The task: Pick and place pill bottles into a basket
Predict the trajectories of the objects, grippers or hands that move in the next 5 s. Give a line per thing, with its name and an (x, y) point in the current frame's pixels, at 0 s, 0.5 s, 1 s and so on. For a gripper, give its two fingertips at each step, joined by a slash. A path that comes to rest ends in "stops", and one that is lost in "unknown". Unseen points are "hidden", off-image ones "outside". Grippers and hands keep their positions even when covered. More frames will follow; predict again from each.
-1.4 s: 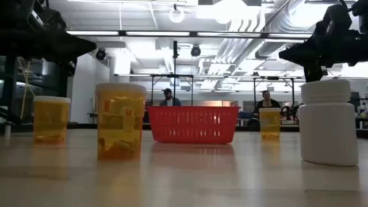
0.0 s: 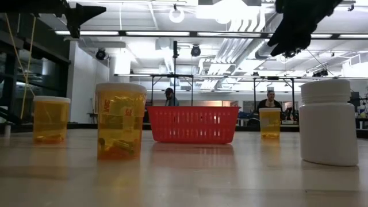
amber pill bottle: (270, 123) (270, 123) (270, 123) (270, 123) (270, 123) (270, 123) (270, 123) (270, 123) (270, 123) (271, 123) (253, 100)
robot's right gripper: (268, 47)/(271, 57) (264, 77)/(266, 85) (270, 99)/(263, 100) (269, 113)/(263, 113) (270, 123)/(261, 122) (270, 126)/(262, 124) (270, 125)/(262, 124) (269, 125)/(263, 124) (269, 125)/(265, 125) (269, 125)/(266, 125) (258, 111)/(256, 113)

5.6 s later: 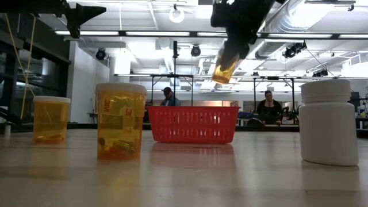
amber pill bottle: (225, 66) (217, 69) (214, 84) (216, 100) (217, 113) (215, 118) (213, 122) stops
robot's right gripper: (222, 65)/(221, 70) (211, 63)/(211, 70) (210, 84)/(209, 89) (214, 101)/(211, 104) (217, 108)/(213, 110) (220, 108)/(215, 111) (213, 89)/(209, 94) (197, 30)/(198, 46) outside/(238, 9) outside/(279, 23) (343, 8)/(276, 53)

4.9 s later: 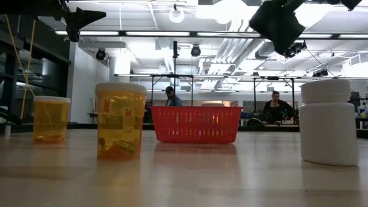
white pill bottle: (328, 122) (328, 122) (328, 122) (328, 122) (329, 121) (296, 102) (246, 75) (216, 69) (216, 85) (218, 99) (219, 107)
robot's right gripper: (346, 5)/(281, 52) (350, 48)/(280, 82) (353, 108)/(279, 120) (355, 128)/(286, 135) (351, 128)/(301, 134) (332, 120)/(301, 128) (252, 76)/(239, 84) (211, 73)/(208, 79) (214, 89)/(211, 93) (216, 104)/(213, 106) (216, 103)/(212, 106)

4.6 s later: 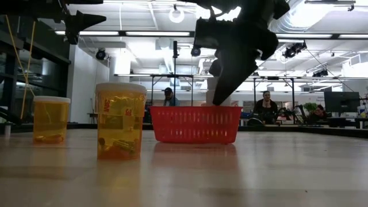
white pill bottle: (219, 101) (219, 108) (219, 114) (219, 120) stops
robot's left gripper: (106, 19)/outside (106, 19)/outside (106, 19)/outside (106, 19)/outside (106, 19)/outside (107, 21)/(104, 2) (105, 27)/(106, 9) (104, 30)/(107, 13) stops
robot's right gripper: (215, 104)/(212, 106) (216, 103)/(212, 107) (220, 101)/(214, 106) (199, 50)/(198, 59) outside outside/(188, 1) (202, 48)/(204, 54) (197, 66)/(200, 75) (184, 85)/(188, 91) (187, 100)/(188, 102) (188, 111)/(188, 112)

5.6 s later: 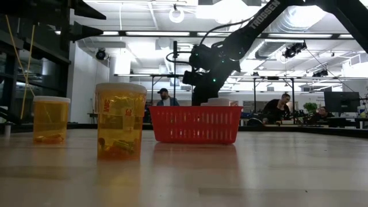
amber pill bottle: hidden hidden hidden hidden hidden hidden (180, 103) (174, 81) (177, 74) (179, 89) (180, 102)
robot's right gripper: (186, 119)/(187, 119) (187, 119)/(188, 119) (188, 120)/(189, 120) (188, 119)/(189, 119) (188, 119)/(189, 119) (187, 118)/(189, 119) (180, 101)/(180, 103) (172, 77)/(172, 83) (173, 62)/(173, 68) (174, 77)/(175, 82) (175, 97)/(177, 101)

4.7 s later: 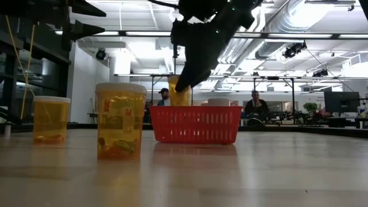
amber pill bottle: (179, 94) (181, 106) (181, 106) (180, 119) (179, 122) stops
robot's left gripper: (105, 30)/(106, 13) (105, 30)/(106, 13) (105, 30)/(106, 13) (105, 30)/(106, 12) (105, 30)/(106, 12) (106, 31)/(107, 14) (119, 43)/(121, 27) (126, 64)/(134, 52) (137, 83)/(139, 77) (127, 102)/(124, 99) (134, 100)/(131, 101)
robot's right gripper: (177, 89)/(178, 93) (177, 101)/(178, 104) (176, 100)/(178, 103) (176, 100)/(178, 104) (171, 86)/(175, 92) (197, 3)/(199, 16) (233, 20)/(236, 33) (233, 26)/(238, 37) (234, 30)/(239, 41) (235, 32)/(240, 43) (235, 34)/(241, 44)

